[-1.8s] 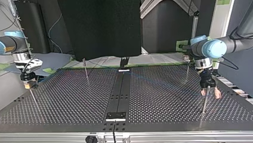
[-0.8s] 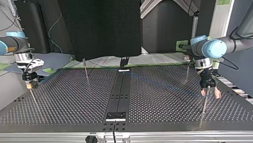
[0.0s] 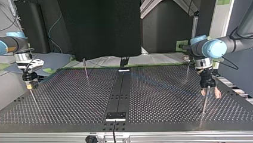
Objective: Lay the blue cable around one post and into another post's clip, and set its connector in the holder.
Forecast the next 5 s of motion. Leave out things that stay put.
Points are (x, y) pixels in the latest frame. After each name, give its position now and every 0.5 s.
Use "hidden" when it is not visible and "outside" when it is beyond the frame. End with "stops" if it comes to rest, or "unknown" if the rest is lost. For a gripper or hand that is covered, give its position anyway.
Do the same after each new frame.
robot's left gripper: (209, 93) (209, 93) (209, 92) (209, 92) (209, 89) (207, 84) (208, 85) (206, 80) (208, 75) (202, 70) (186, 59)

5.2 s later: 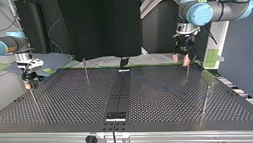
robot's left gripper: (180, 58) (171, 56) (165, 53) (159, 49) (151, 43) (140, 36) (132, 23) (136, 27) (141, 32) stops

